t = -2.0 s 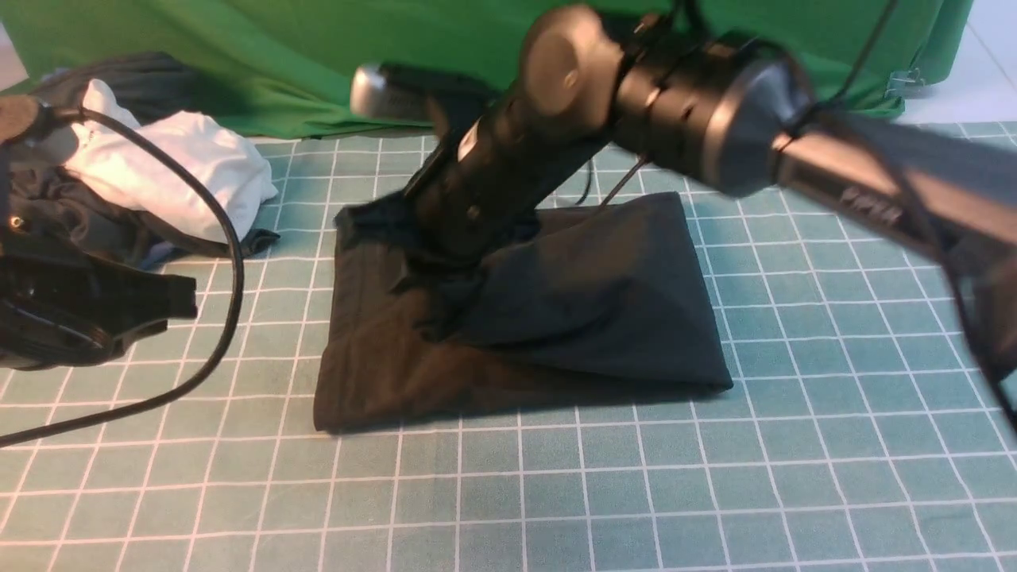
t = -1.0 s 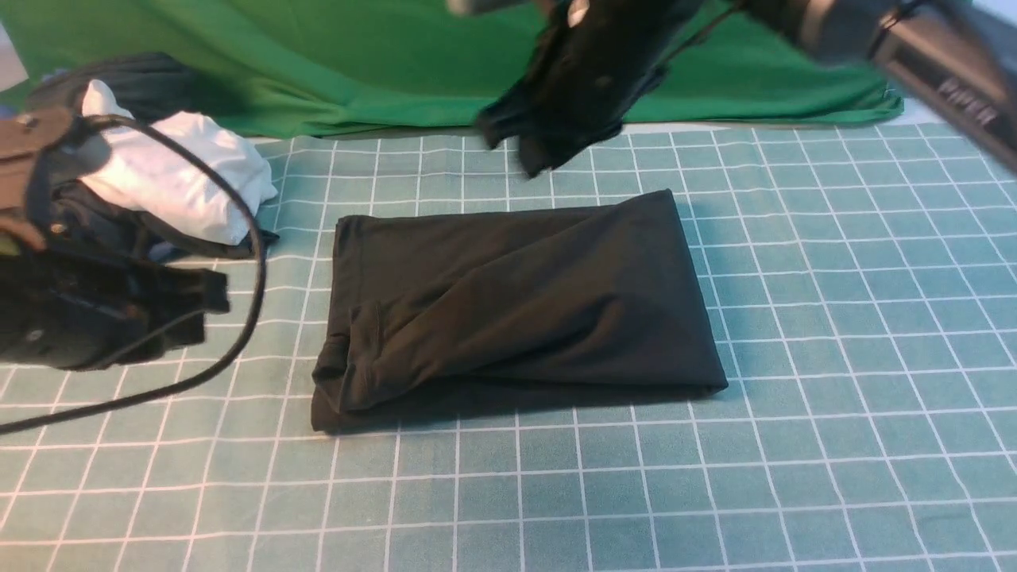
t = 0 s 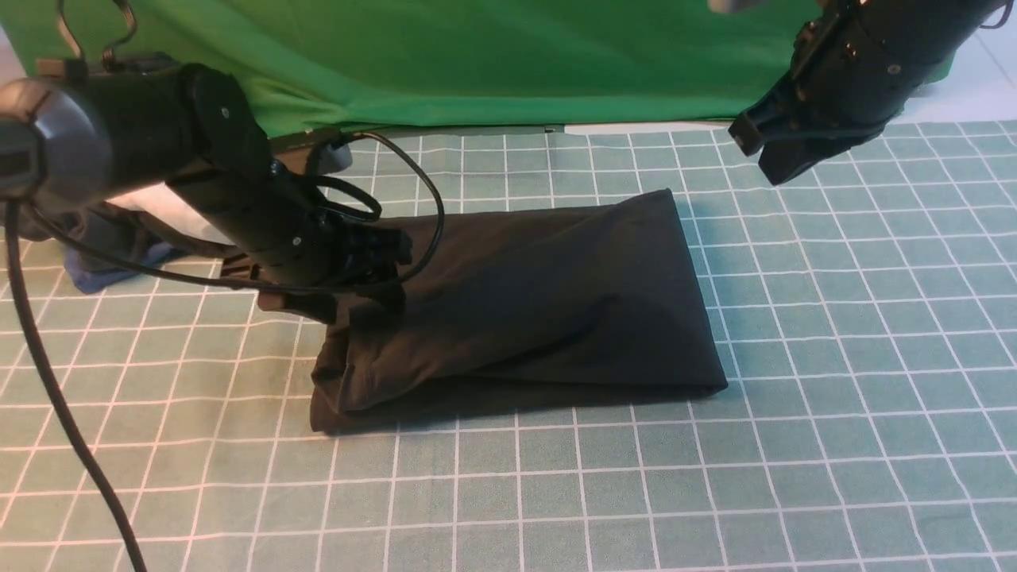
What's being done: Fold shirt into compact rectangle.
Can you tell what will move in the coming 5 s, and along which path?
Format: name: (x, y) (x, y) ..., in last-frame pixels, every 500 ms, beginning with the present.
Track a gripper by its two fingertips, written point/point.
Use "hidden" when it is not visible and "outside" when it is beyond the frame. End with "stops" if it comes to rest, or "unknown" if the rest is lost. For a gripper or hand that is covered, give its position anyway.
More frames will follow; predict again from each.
robot's left gripper: (343, 314)/(398, 306) (376, 310)/(379, 310) (349, 261)/(350, 262) (315, 247)/(352, 257) (308, 194)/(312, 195) (420, 336)/(420, 336) (390, 358)/(391, 358) (340, 401)/(340, 401) (313, 296)/(313, 296) (217, 394)/(217, 394) (185, 456)/(186, 457)
robot's right gripper: (727, 189)/(728, 188) (726, 186)/(727, 185) (724, 186)/(725, 185) (710, 188)/(712, 188) (710, 188)/(711, 188) (709, 188)/(711, 188) (710, 191)/(712, 190) (710, 191)/(712, 190) (736, 184)/(749, 178) (703, 334)/(745, 320) (647, 378)/(700, 368)

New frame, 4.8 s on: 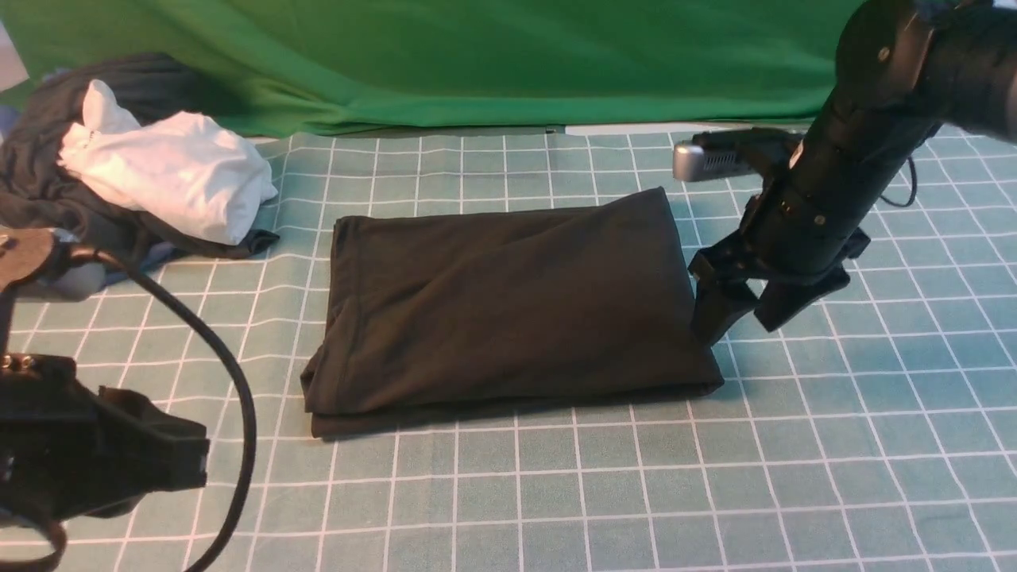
black shirt: (513, 311) (513, 311) (553, 333) (569, 342) stops
robot's left gripper: (194, 445)/(195, 445) (183, 458)/(184, 458) (183, 449)/(184, 449) (185, 439)/(186, 439) (184, 435)/(185, 435) (187, 383)/(188, 383) (183, 309)/(184, 309) (126, 263)/(127, 263) (125, 261)/(128, 261) (41, 223)/(43, 223) (25, 448)/(28, 448)
robot's right gripper: (667, 349)/(718, 336) (644, 396)/(681, 390) (693, 409)/(696, 408) (729, 423)/(780, 404) (936, 105)/(939, 104) outside outside outside outside outside outside

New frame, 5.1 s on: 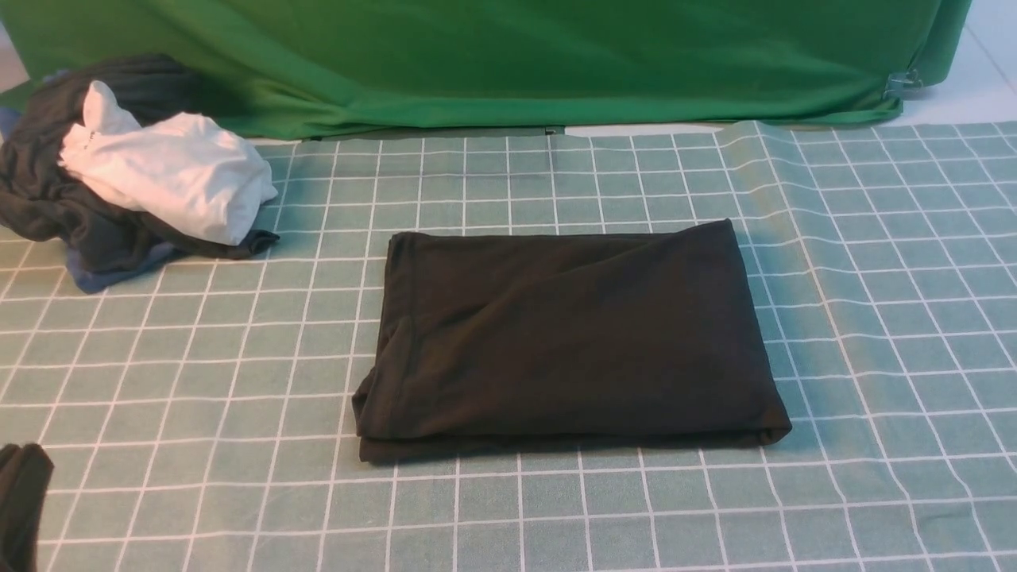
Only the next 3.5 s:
robot's left gripper: (26, 459)/(28, 459) (51, 481)/(53, 481) stops

